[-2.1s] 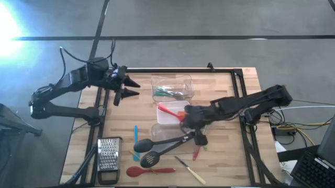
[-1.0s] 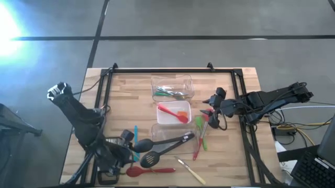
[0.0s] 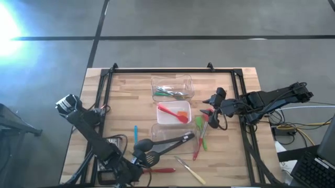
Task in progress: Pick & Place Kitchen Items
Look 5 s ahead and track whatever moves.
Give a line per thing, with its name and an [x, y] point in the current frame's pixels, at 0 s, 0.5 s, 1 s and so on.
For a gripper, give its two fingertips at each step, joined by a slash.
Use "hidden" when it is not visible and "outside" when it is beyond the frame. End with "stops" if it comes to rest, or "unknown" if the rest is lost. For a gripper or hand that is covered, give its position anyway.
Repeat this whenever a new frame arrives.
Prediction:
black slotted spoon: [164, 151] [165, 149] [167, 144] stops
black solid spoon: [161, 143] [162, 140] [165, 136] stops
robot's left gripper: [143, 174]/[139, 181] [144, 165]/[140, 172] [144, 159]/[140, 166] [145, 167]/[141, 172] [149, 168]/[145, 172] [152, 171]/[147, 174] [150, 165]/[146, 168] [145, 168]/[142, 173] [146, 182]/[142, 186] [151, 175]/[147, 179] [150, 166]/[146, 170]

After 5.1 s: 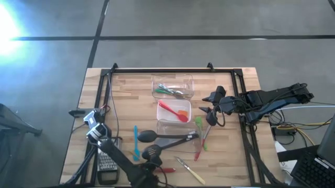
small gold utensil: [138, 157] [138, 157] [138, 156] [138, 156] hidden hidden hidden hidden [173, 85] stops
robot's left gripper: [150, 164]/[146, 168] [149, 162]/[145, 166] [147, 162]/[144, 164] [146, 162]/[145, 163] [140, 170]/[139, 171] [141, 161]/[140, 162] [152, 119]/[152, 120] [173, 95]/[173, 97] [177, 86]/[177, 87] stops
robot's right gripper: [199, 107]/[202, 100] [199, 107]/[202, 100] [199, 107]/[202, 100] [199, 108]/[202, 100] [199, 108]/[202, 101] [199, 108]/[202, 101] [199, 108]/[202, 101] [199, 111]/[201, 104] [193, 103]/[195, 95] [182, 96]/[184, 88] [171, 94]/[172, 87]

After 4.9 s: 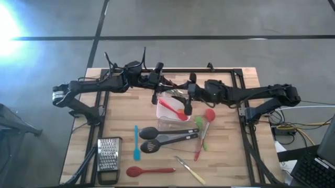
robot's left gripper: [176, 85]/[176, 86] [176, 86]/[176, 87] [171, 78]/[171, 88] [143, 59]/[149, 70] stops
robot's right gripper: [172, 95]/[174, 87] [172, 89]/[172, 89] [177, 83]/[177, 83] [181, 75]/[181, 75] [173, 80]/[173, 79] [173, 86]/[173, 86] [174, 90]/[174, 90] [175, 92]/[175, 92] [175, 94]/[175, 94] [173, 94]/[174, 91] [172, 92]/[174, 88]

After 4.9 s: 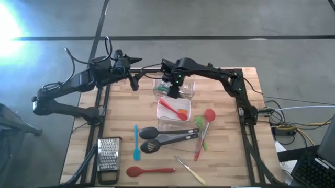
robot's left gripper: [142, 58]/[148, 69] [142, 59]/[148, 70] [141, 60]/[147, 71] [142, 73]/[146, 85] [135, 85]/[139, 94] [133, 91]/[137, 99] [133, 93]/[137, 101] [132, 90]/[137, 98] stops
robot's right gripper: [173, 92]/[174, 88] [176, 99]/[176, 95] [193, 111]/[192, 109] [205, 111]/[206, 110] [207, 113]/[207, 112] [210, 121]/[210, 121] [213, 126]/[213, 125] [213, 129]/[214, 128] [211, 128]/[213, 127] [210, 127]/[213, 126] [207, 125]/[211, 124]

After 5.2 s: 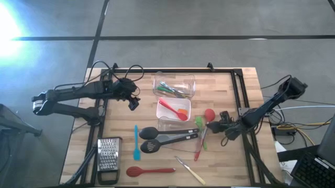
red spoon with metal neck: [205, 132] [205, 132] [210, 128] [211, 112] [200, 114] [180, 122] [167, 129] [167, 132] [167, 135] stops
robot's left gripper: [135, 90]/[140, 98] [135, 90]/[140, 98] [135, 90]/[139, 98] [135, 90]/[140, 98] [136, 89]/[141, 98] [137, 83]/[141, 92] [133, 76]/[138, 86] stops
robot's right gripper: [206, 125]/[210, 124] [203, 125]/[206, 125] [205, 121]/[205, 121] [206, 112]/[206, 112] [196, 119]/[195, 117] [176, 128]/[176, 127] [165, 136]/[164, 135] [164, 140]/[163, 139] [164, 142]/[164, 141] [165, 141]/[163, 138] [166, 140]/[162, 135]

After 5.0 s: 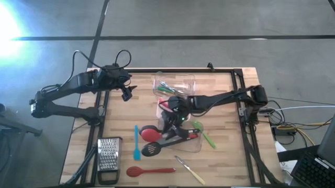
green silicone spatula: [204, 134] [204, 134] [204, 134] [203, 134] [203, 134] [203, 134] [202, 133] [202, 133] [203, 132] [209, 128] [215, 125]
black solid spoon: [166, 131] [166, 131] [166, 131] [164, 131] [161, 132] stops
robot's right gripper: [166, 140]/[162, 135] [186, 127]/[186, 121] [207, 133]/[208, 131] [201, 130]/[201, 130] [196, 128]/[196, 128] [200, 127]/[200, 127] [200, 130]/[201, 125] [197, 134]/[199, 128] [200, 127]/[202, 122] [206, 123]/[208, 119] [211, 120]/[212, 116]

